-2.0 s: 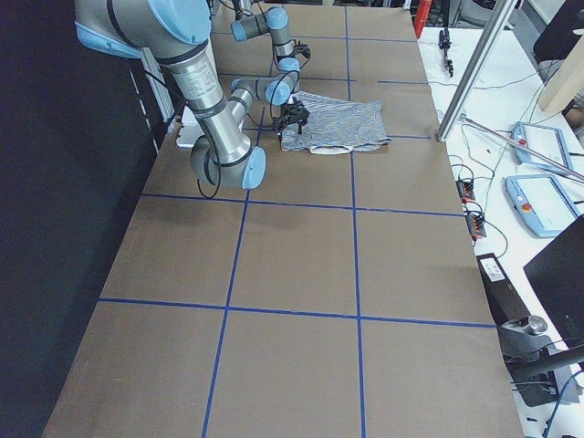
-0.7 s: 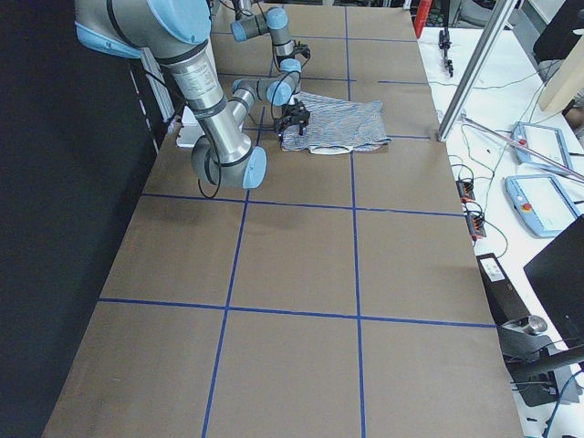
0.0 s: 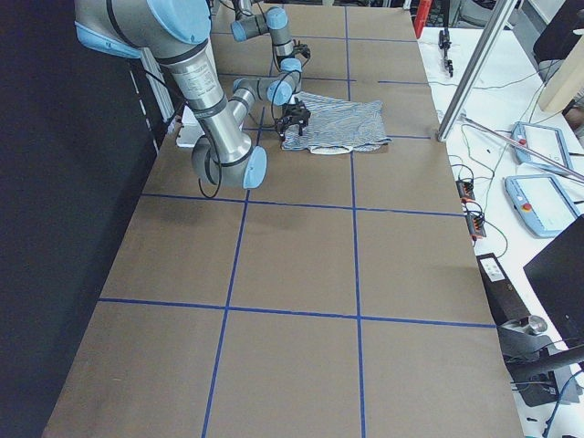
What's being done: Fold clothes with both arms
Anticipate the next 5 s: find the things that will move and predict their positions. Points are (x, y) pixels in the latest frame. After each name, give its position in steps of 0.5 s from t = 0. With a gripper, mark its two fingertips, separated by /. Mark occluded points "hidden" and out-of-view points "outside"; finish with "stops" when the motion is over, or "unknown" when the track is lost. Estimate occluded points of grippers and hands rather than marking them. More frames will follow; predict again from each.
striped shirt: (334, 123) (334, 123) (334, 123) (334, 124) (333, 124) (327, 124) (320, 124) (312, 124) (315, 125) (322, 126) (328, 126)
robot's left gripper: (294, 95)/(294, 95) (294, 95)/(294, 96) (294, 95)/(294, 96) (294, 95)/(294, 96) (294, 96)/(294, 96) (286, 96)/(287, 96) (269, 96)/(269, 96) (265, 94)/(265, 94) (287, 87)/(288, 87) (302, 91)/(303, 91) (329, 87)/(331, 88)
robot's right gripper: (299, 136)/(284, 140) (298, 136)/(286, 139) (298, 135)/(287, 138) (293, 136)/(292, 137) (292, 130)/(291, 131) (288, 132)/(287, 133) (278, 122)/(277, 122) (275, 115)/(274, 116) (293, 116)/(292, 117) (308, 115)/(307, 116) (337, 118)/(336, 120)

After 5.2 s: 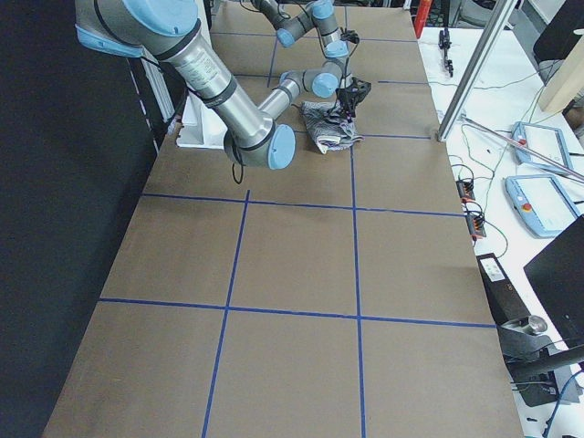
robot's left gripper: (343, 83)/(346, 85) (354, 70)/(361, 76) (349, 86)/(358, 92) (347, 97)/(353, 103) (343, 102)/(347, 107) (341, 104)/(344, 109) (342, 107)/(342, 107) (346, 101)/(346, 101) (345, 93)/(345, 93) (345, 93)/(345, 93) (350, 88)/(351, 89)
robot's right gripper: (352, 118)/(350, 121) (379, 113)/(369, 127) (390, 113)/(383, 128) (398, 111)/(391, 127) (398, 113)/(391, 129) (399, 113)/(392, 130) (399, 113)/(392, 130) (399, 113)/(392, 130) (399, 113)/(391, 130) stops

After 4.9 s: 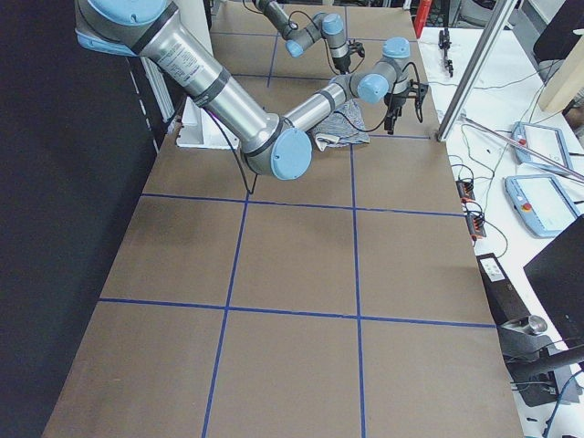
robot's left gripper: (349, 89)/(349, 90) (354, 80)/(357, 87) (359, 68)/(362, 78) (357, 58)/(359, 67) (356, 54)/(358, 63) stops
robot's right gripper: (398, 117)/(390, 134) (391, 119)/(385, 135) (377, 115)/(374, 131) (365, 114)/(354, 126) (362, 112)/(349, 120) (359, 117)/(348, 125) (359, 121)/(351, 127) (357, 125)/(356, 126) (364, 124)/(364, 124) (372, 122)/(370, 124) (389, 116)/(379, 127)

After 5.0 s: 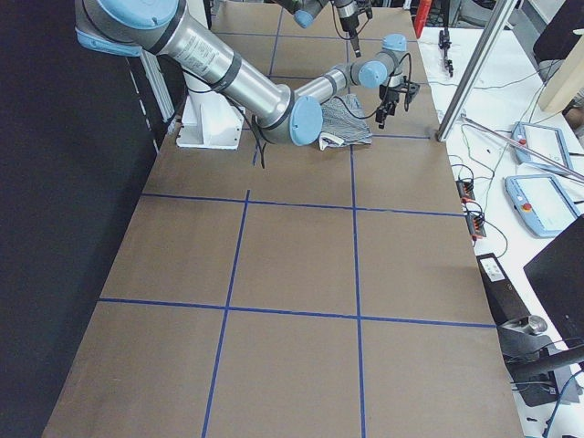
robot's left gripper: (357, 49)/(358, 58) (365, 24)/(364, 33) outside outside outside outside outside outside stops
robot's right gripper: (390, 117)/(381, 128) (398, 155)/(396, 173) (377, 238)/(384, 267) (332, 283)/(340, 317) (319, 291)/(323, 326) (321, 295)/(323, 330) (328, 290)/(329, 324) (332, 284)/(332, 318) stops

